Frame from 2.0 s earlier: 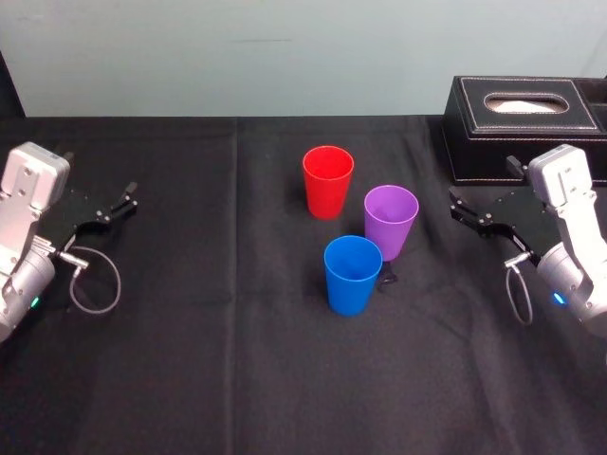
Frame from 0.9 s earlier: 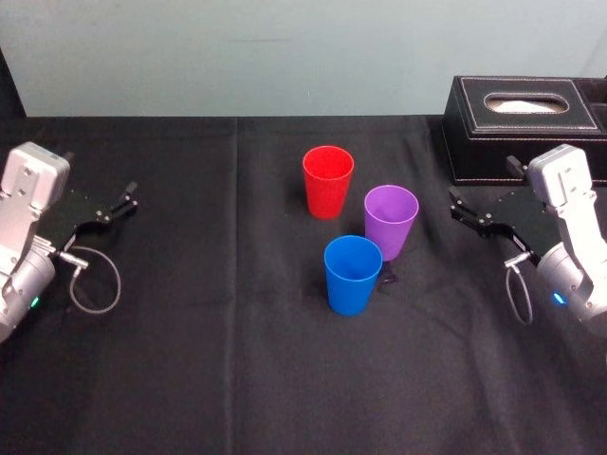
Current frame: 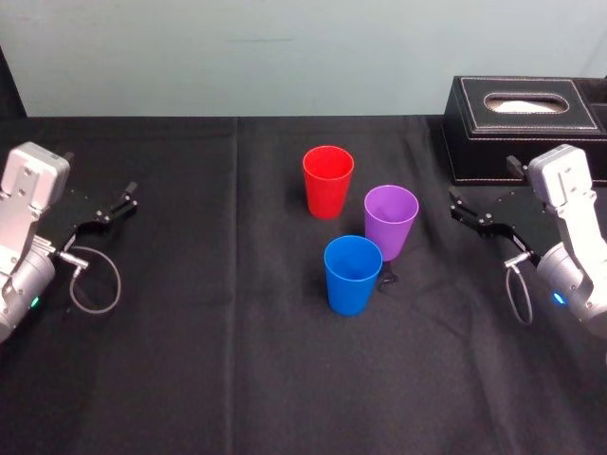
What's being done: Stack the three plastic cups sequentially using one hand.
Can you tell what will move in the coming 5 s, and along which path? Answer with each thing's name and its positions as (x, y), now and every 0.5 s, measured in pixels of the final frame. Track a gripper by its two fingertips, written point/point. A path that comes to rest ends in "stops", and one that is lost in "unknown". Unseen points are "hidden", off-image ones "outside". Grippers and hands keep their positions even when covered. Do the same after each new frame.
robot's right gripper: (453, 185)/(506, 159) (458, 182)/(513, 156) (454, 219)/(506, 190) (434, 259)/(482, 225) (397, 284)/(443, 246) (360, 288)/(405, 251) (334, 287)/(379, 249) (322, 279)/(367, 244) (319, 273)/(365, 238) (320, 271)/(364, 239) (325, 267)/(359, 240)

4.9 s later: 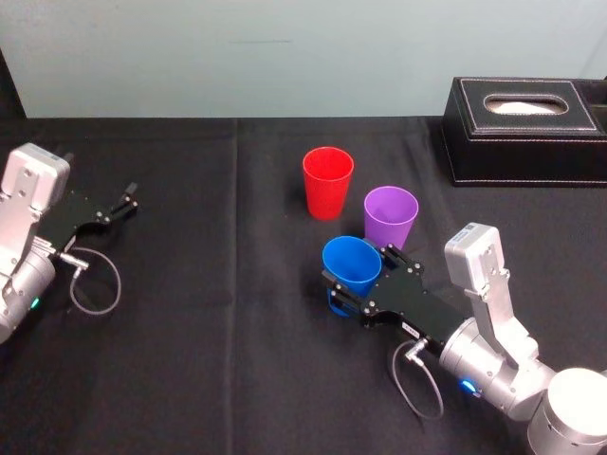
blue plastic cup: (351, 274) (359, 216) (358, 157) (343, 118) (337, 121) (337, 130) (336, 136) (336, 136) (332, 132) (330, 136) (328, 140)
robot's right gripper: (324, 268)/(359, 241) (331, 227)/(365, 200) (331, 129)/(367, 104) (314, 102)/(348, 81) (312, 108)/(346, 89) (311, 120)/(344, 101) (312, 126)/(344, 107) (312, 122)/(345, 103) (307, 118)/(340, 100) (305, 121)/(337, 103) (305, 126)/(337, 108)

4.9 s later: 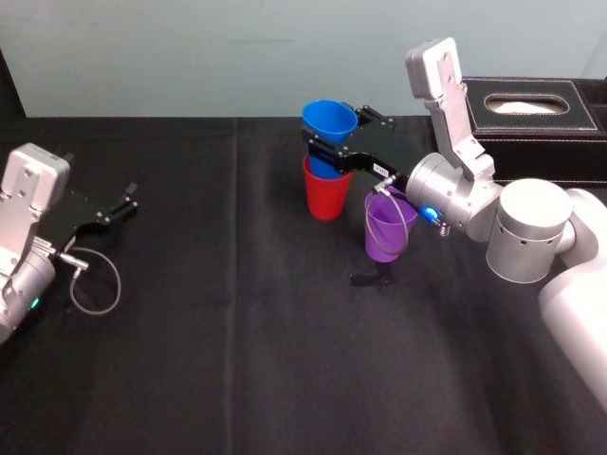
blue plastic cup: (328, 138) (329, 146) (328, 152) (327, 158) (328, 162) (328, 169) stops
robot's right gripper: (304, 124)/(337, 106) (306, 130)/(338, 113) (307, 137)/(338, 119) (304, 144)/(335, 126) (303, 145)/(337, 125) (300, 142)/(343, 116) (309, 107)/(357, 79) (364, 153)/(414, 125) (397, 223)/(445, 196) (387, 235)/(433, 207) (374, 225)/(420, 200)

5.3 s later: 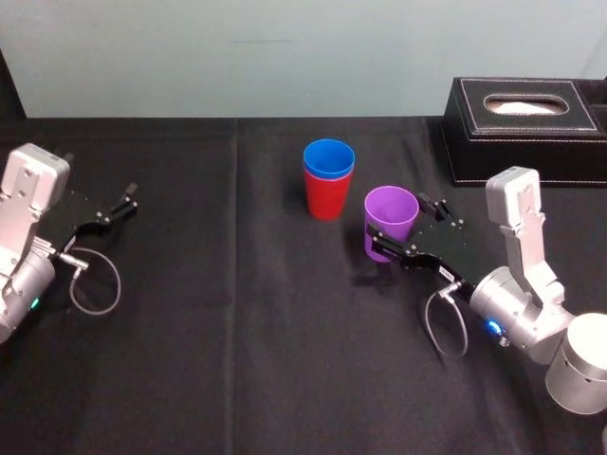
purple plastic cup: (390, 222) (390, 222) (389, 222) (388, 215) (390, 183) (388, 154) (368, 138) (348, 123) (332, 111) (329, 119) (328, 126)
robot's right gripper: (369, 217)/(416, 194) (360, 211)/(407, 188) (356, 209)/(402, 187) (360, 206)/(398, 188) (365, 195)/(400, 178) (358, 127)/(394, 106) (324, 82)/(361, 61) (310, 87)/(346, 67) (303, 97)/(337, 77) (302, 103)/(336, 84) (302, 107)/(336, 88)

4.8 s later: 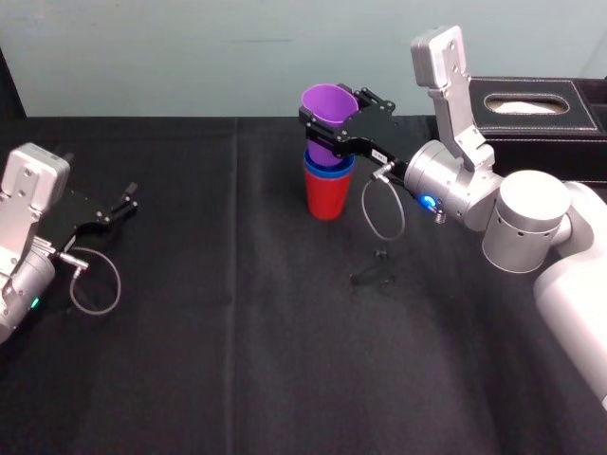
purple plastic cup: (328, 123) (327, 131) (327, 139) (328, 145) (330, 152) (330, 158) (329, 164) stops
robot's right gripper: (302, 106)/(335, 87) (302, 111)/(335, 92) (302, 127)/(335, 109) (306, 133)/(339, 115) (305, 137)/(337, 119) (304, 139)/(340, 119) (306, 135)/(351, 111) (341, 154)/(388, 128) (368, 204)/(415, 178) (375, 215)/(421, 191) (373, 214)/(420, 189)

